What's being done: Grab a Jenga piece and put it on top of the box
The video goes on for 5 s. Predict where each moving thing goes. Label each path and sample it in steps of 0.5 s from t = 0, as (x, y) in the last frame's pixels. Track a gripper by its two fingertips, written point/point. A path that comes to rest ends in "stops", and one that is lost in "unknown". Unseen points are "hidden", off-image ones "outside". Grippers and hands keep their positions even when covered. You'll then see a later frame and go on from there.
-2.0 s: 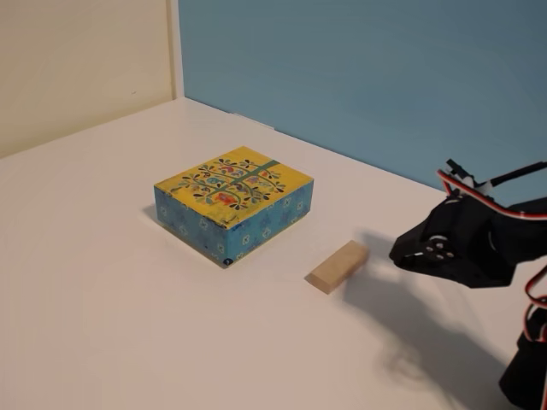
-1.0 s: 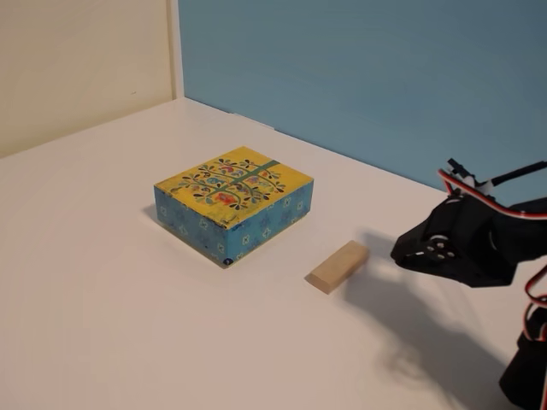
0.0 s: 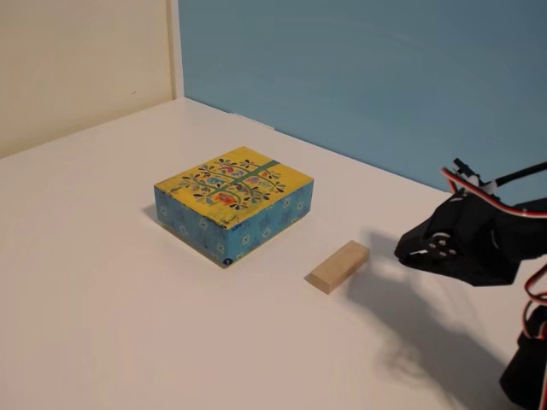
gripper: (401, 260)/(401, 260) (408, 263)/(408, 263) (402, 244)/(399, 240) (391, 237)/(376, 221) (382, 259)/(346, 236) (358, 256)/(318, 233) (354, 268)/(318, 251) (360, 268)/(327, 253) (361, 269)/(331, 257) (352, 276)/(319, 264) (340, 273)/(300, 258)

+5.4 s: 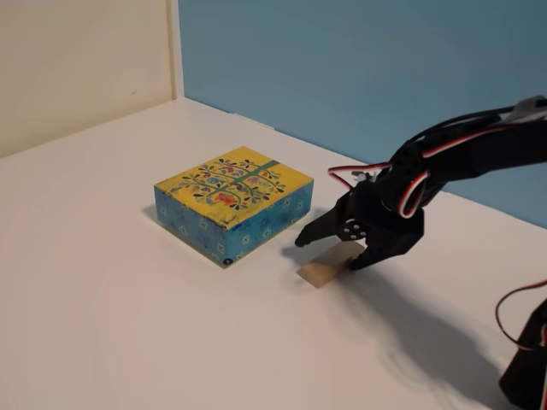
wooden Jenga block: (332, 262) (332, 262) (338, 263) (340, 255) (334, 217) (323, 177) (287, 146) (261, 163) (251, 168) (250, 177) (245, 183)
gripper: (348, 268)/(301, 248) (355, 264)/(314, 244) (351, 258)/(336, 251) (350, 256)/(335, 248) (341, 209)/(327, 197) (334, 173)/(320, 160) (300, 142)/(285, 128) (272, 159)/(257, 147) (265, 162)/(250, 152) (258, 178)/(244, 169) (258, 177)/(227, 157)

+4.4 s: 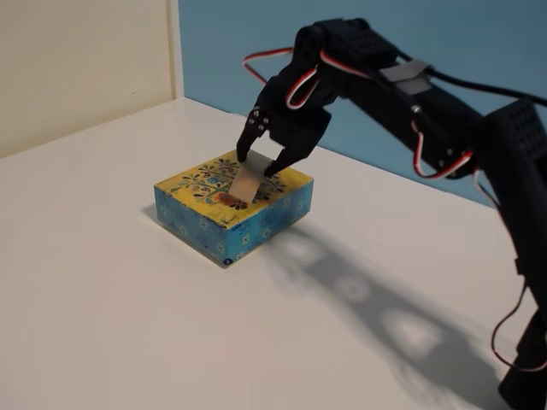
wooden Jenga block: (250, 176) (246, 182) stops
gripper: (260, 175)/(247, 165) (258, 177)/(230, 159) (269, 176)/(234, 153) (293, 134)/(292, 134) (312, 113)/(312, 113) (316, 100)/(316, 100) (338, 178)/(338, 178) (356, 235)/(356, 235) (376, 264)/(376, 264) (393, 263)/(393, 263) (394, 263)/(394, 263)

